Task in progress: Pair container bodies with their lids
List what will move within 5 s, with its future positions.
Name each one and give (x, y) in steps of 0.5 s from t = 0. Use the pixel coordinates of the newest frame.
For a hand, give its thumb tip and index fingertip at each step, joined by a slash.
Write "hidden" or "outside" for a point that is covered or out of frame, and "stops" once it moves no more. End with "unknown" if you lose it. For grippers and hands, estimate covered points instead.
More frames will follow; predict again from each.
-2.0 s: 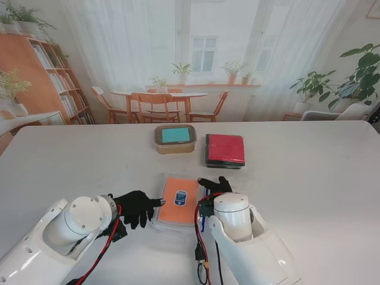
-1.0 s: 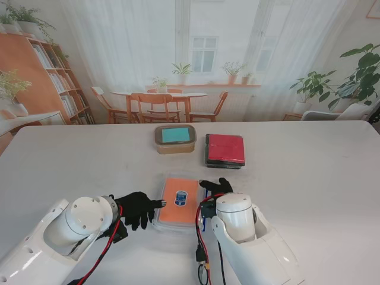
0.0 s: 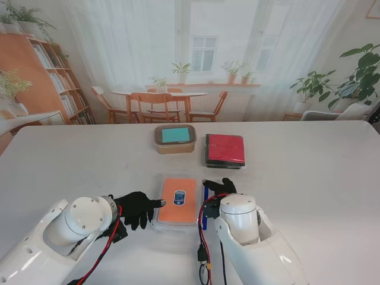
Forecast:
right hand: (204, 182)/(224, 180) (205, 182)/(226, 180) (204, 187)/(224, 181) (205, 182)/(224, 186) (208, 181)/(221, 194) (205, 179)/(212, 195) (207, 180)/(214, 195) (210, 181)/(217, 196) (206, 184)/(215, 199) (202, 184)/(211, 200) (197, 185)/(209, 200)

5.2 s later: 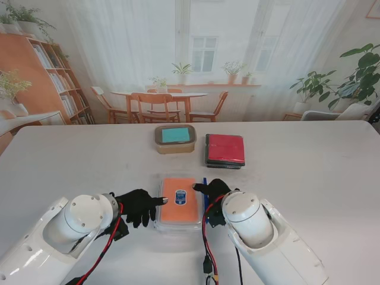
right hand: (194, 186)/(208, 201) (191, 185)/(207, 198) (189, 183)/(205, 198) (188, 186)/(205, 198) (187, 185)/(203, 198) (186, 183)/(203, 198) (185, 181)/(202, 197) (184, 181)/(201, 197) stops

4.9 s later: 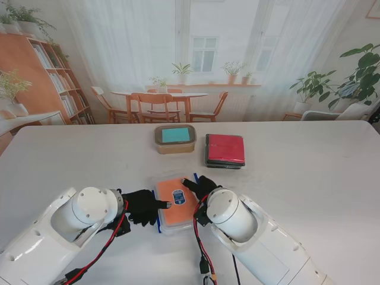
clear container with orange lid and blue clips: (179, 202) (179, 202) (178, 203) (173, 203) (168, 203) (166, 204) (165, 204) stops
left hand: (170, 205)/(153, 223) (170, 205)/(153, 223) (169, 204)/(152, 223) (163, 203)/(148, 221) (156, 202)/(142, 220) (150, 203)/(137, 221) (133, 202)/(122, 216) (134, 196)/(125, 213) (143, 188)/(135, 210) (145, 185)/(137, 207) (144, 184)/(137, 203)
right hand: (182, 180)/(200, 196) (182, 180)/(200, 196) (182, 187)/(200, 198) (177, 192)/(196, 199) (171, 192)/(191, 199) (169, 193)/(189, 199) (167, 194)/(188, 199) stops

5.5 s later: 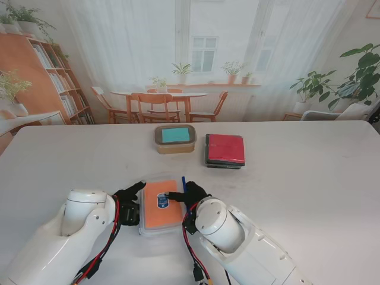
left hand: (144, 182)/(137, 199) (143, 184)/(137, 200) (142, 185)/(137, 201) (141, 186)/(137, 201) (140, 186)/(137, 202) (137, 187)/(135, 202) (138, 188)/(134, 201) (138, 186)/(133, 199) (140, 185)/(132, 198) (147, 188)/(135, 203) (151, 195)/(136, 207)

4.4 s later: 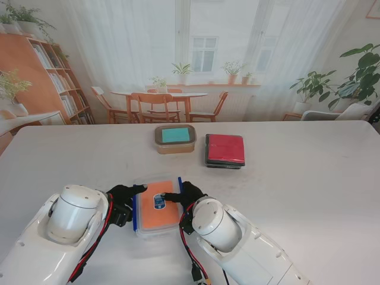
clear container with orange lid and blue clips: (159, 206) (160, 206) (160, 205) (161, 205) (155, 203) (149, 202) (140, 196) (129, 193) (125, 194) (130, 194) (130, 194)
left hand: (146, 186)/(135, 202) (151, 195)/(136, 207) (151, 197)/(137, 208) (154, 194)/(140, 205) (147, 195)/(133, 209) (140, 197)/(125, 213) (130, 197)/(115, 213) (120, 198)/(105, 214) (115, 201)/(100, 216) (114, 201)/(100, 213) (107, 204)/(97, 201)
right hand: (161, 195)/(183, 200) (163, 196)/(184, 201) (163, 195)/(185, 201) (164, 195)/(185, 200) (158, 193)/(179, 198) (152, 190)/(172, 196) (143, 183)/(162, 189) (135, 177)/(151, 183) (132, 175)/(147, 179) (140, 171)/(154, 171) (158, 169)/(172, 159)

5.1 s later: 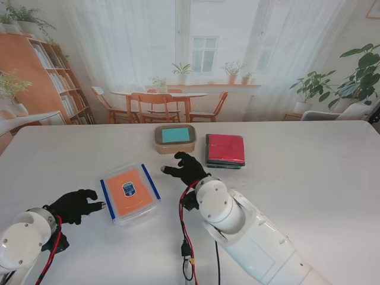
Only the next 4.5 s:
clear container with orange lid and blue clips: (130, 194) (130, 194) (130, 194) (130, 194) (130, 194) (131, 191) (128, 186) (123, 178) (118, 168) (113, 158)
left hand: (105, 204)/(96, 198) (112, 205)/(116, 192) (114, 213)/(131, 193) (100, 228)/(126, 201) (112, 223)/(135, 196) (115, 217)/(140, 194) (113, 210)/(139, 187) (108, 201)/(133, 178) (105, 190)/(126, 166) (103, 178)/(121, 154)
right hand: (162, 169)/(175, 156) (180, 183)/(190, 164) (191, 194)/(199, 173) (190, 195)/(199, 175) (191, 195)/(200, 175) (192, 195)/(201, 176) (194, 194)/(203, 176) (195, 193)/(205, 175) (197, 191)/(207, 173) (198, 189)/(208, 171)

